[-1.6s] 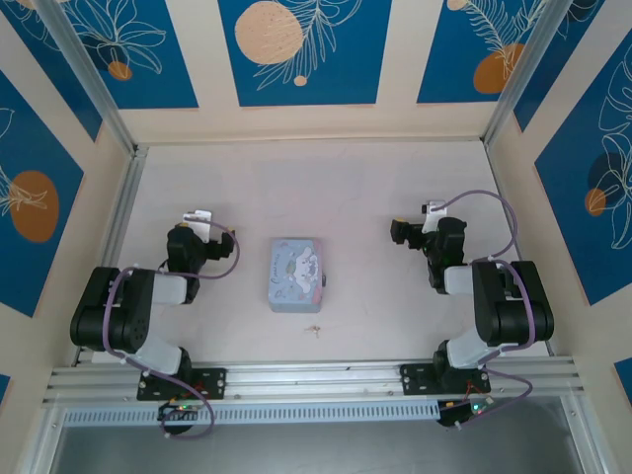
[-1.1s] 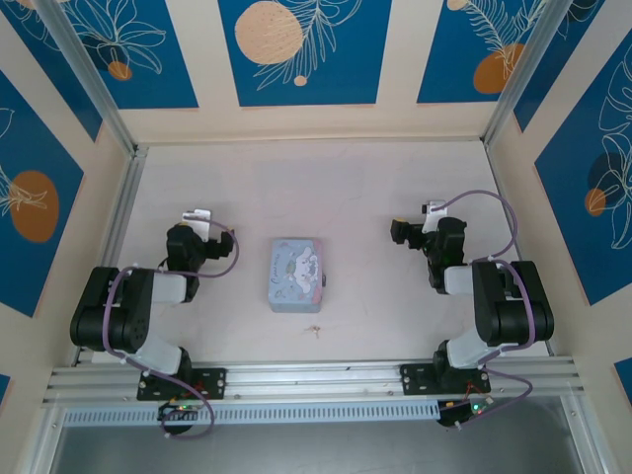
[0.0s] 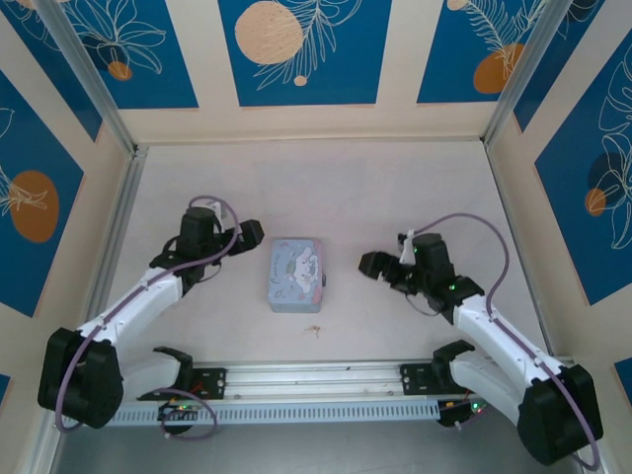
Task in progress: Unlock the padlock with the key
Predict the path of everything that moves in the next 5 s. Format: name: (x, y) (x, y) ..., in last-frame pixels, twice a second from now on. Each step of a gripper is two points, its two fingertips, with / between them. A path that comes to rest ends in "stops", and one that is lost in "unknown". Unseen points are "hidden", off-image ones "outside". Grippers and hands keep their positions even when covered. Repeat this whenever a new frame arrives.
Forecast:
light blue cartoon tin box: (295, 275) (300, 270) (304, 266) (299, 258) (299, 257) (301, 258) (304, 259) (306, 261) stops
small metal padlock: (324, 280) hidden hidden hidden (307, 282) (310, 281) (310, 284) (310, 287) (310, 290) hidden hidden
robot's left gripper: (229, 238)/(258, 228) (281, 245)/(310, 238) (297, 203)/(326, 195) (219, 213)/(248, 198) (228, 256)/(255, 241) (254, 254)/(281, 241) (276, 246)/(304, 236) (258, 235)/(287, 223) (244, 257)/(274, 245) (236, 256)/(265, 242) (235, 259)/(264, 245)
robot's right gripper: (362, 262)/(383, 272) (339, 304)/(363, 311) (300, 295)/(325, 299) (276, 268)/(303, 270) (327, 227)/(352, 236) (314, 234)/(335, 243) (324, 253)/(344, 264) (345, 250)/(366, 259) (327, 329)/(347, 321) (310, 335)/(326, 321) (314, 334)/(325, 322)

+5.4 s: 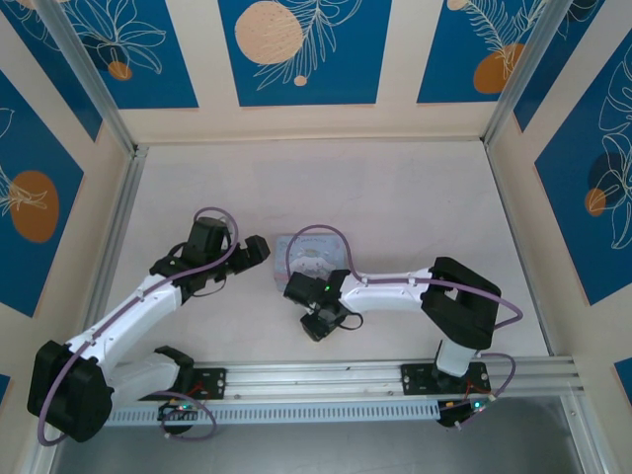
small keys on a ring: hidden hidden hidden (308, 306) (314, 282) (317, 253) (315, 245) (314, 246) (320, 247) (319, 246) (312, 251)
robot's left gripper: (235, 263)/(264, 249) (237, 263)/(265, 249) (238, 265)/(266, 251) (242, 266)/(269, 251) (267, 272)/(287, 253) (288, 255)/(301, 244) (304, 240)/(314, 231) (304, 238)/(314, 229) (304, 238)/(314, 229) (307, 239)/(315, 228) (310, 237)/(315, 230)
robot's right gripper: (317, 330)/(326, 321) (317, 329)/(325, 322) (310, 317)/(310, 317) (314, 309)/(314, 309) (318, 283)/(318, 283) (323, 250)/(323, 250) (319, 245)/(319, 245) (319, 246)/(319, 246) (325, 246)/(325, 246) (324, 243)/(324, 243) (317, 250)/(317, 250)

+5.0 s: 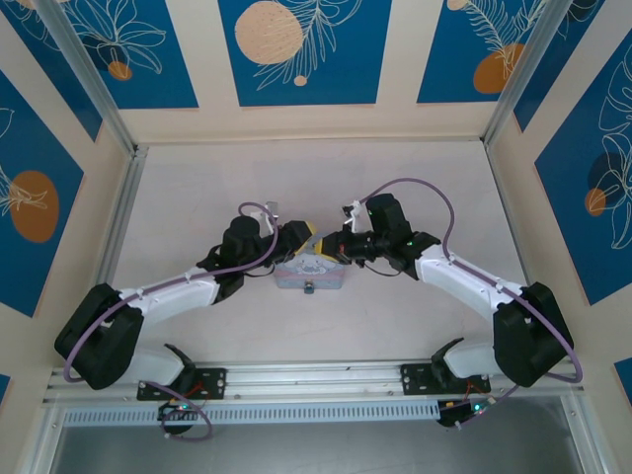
robot's right gripper: (317, 250)/(317, 250) (316, 248)/(316, 248) (315, 248)/(315, 248) (314, 249)/(314, 249) (316, 248)/(316, 248) (317, 246)/(317, 246) (317, 246)/(317, 246) (318, 239)/(326, 246) (336, 234)/(343, 242) (330, 241)/(333, 250) (316, 228)/(318, 237)

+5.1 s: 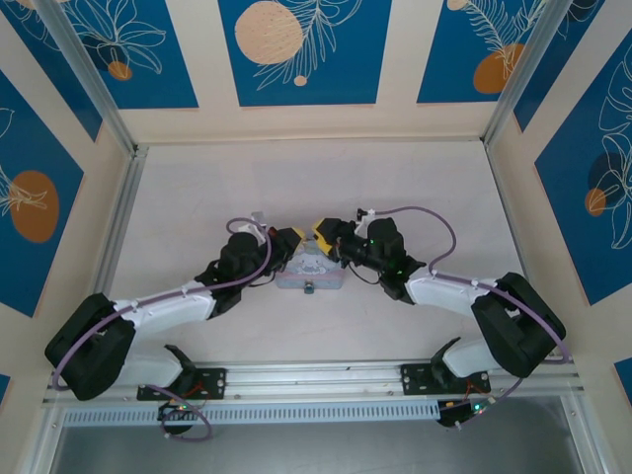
small keys on a ring: (306, 243) (304, 242) (304, 241) (304, 241) (318, 222) (315, 227) (311, 232) (311, 234) (311, 238) (296, 226) (294, 218)
robot's left gripper: (303, 234)/(303, 234) (301, 232)/(301, 232) (301, 232)/(301, 232) (300, 232)/(300, 232) (273, 234)/(288, 217) (294, 228)/(308, 226) (307, 234)/(313, 233) (311, 235)/(313, 235) (309, 234)/(309, 234) (294, 221)/(294, 220) (292, 217)/(292, 217)
robot's right gripper: (314, 226)/(316, 234) (310, 228)/(311, 235) (308, 228)/(310, 236) (308, 231)/(308, 231) (324, 211)/(324, 211) (316, 218)/(316, 218) (309, 226)/(309, 226) (306, 225)/(306, 225) (320, 214)/(327, 220) (320, 227)/(327, 229) (308, 224)/(315, 223)

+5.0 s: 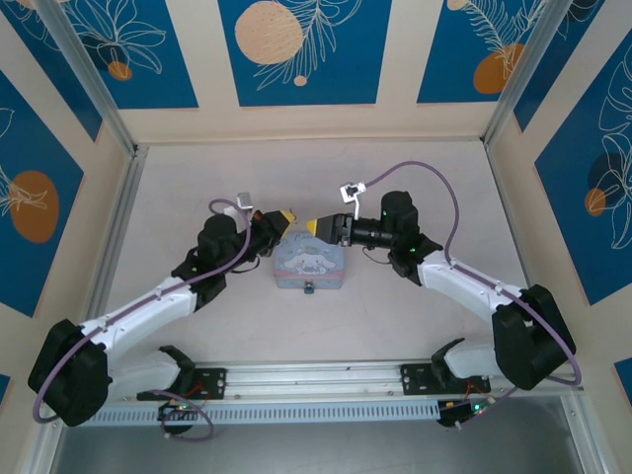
small keys on a ring: (294, 218) (296, 219) (298, 220) (299, 221) (300, 220) (301, 223) (306, 223) (313, 224) stops
robot's left gripper: (292, 217)/(292, 217) (298, 222)/(298, 222) (298, 218)/(298, 218) (298, 218)/(298, 218) (299, 216)/(299, 216) (300, 217)/(300, 217) (301, 220)/(301, 220) (312, 224)/(312, 224) (314, 222)/(314, 222) (315, 221)/(315, 221) (302, 218)/(316, 220)
robot's right gripper: (308, 224)/(315, 223) (300, 222)/(306, 220) (300, 228)/(304, 226) (300, 229)/(304, 228) (300, 226)/(303, 225) (303, 226)/(303, 226) (323, 222)/(329, 223) (319, 204)/(323, 207) (312, 209)/(314, 210) stops

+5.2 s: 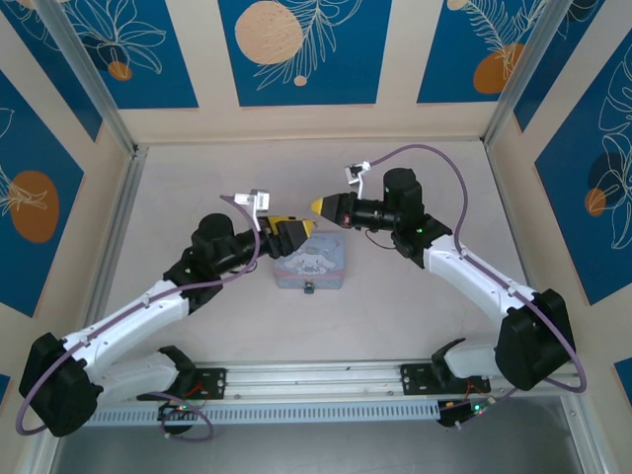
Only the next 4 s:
small keys on a ring: (315, 220) (310, 222) (308, 229) (306, 225) (297, 213) (294, 213) (294, 216) stops
robot's left gripper: (296, 220)/(311, 223) (297, 222)/(307, 225) (306, 225)/(311, 227) (310, 224)/(310, 224) (296, 207)/(296, 207) stops
robot's right gripper: (314, 207)/(314, 207) (305, 213)/(305, 213) (301, 217)/(301, 217) (301, 212)/(305, 213) (318, 217)/(324, 216) (297, 227)/(303, 222) (293, 217)/(298, 214) (299, 214)/(299, 214) (299, 216)/(299, 216)

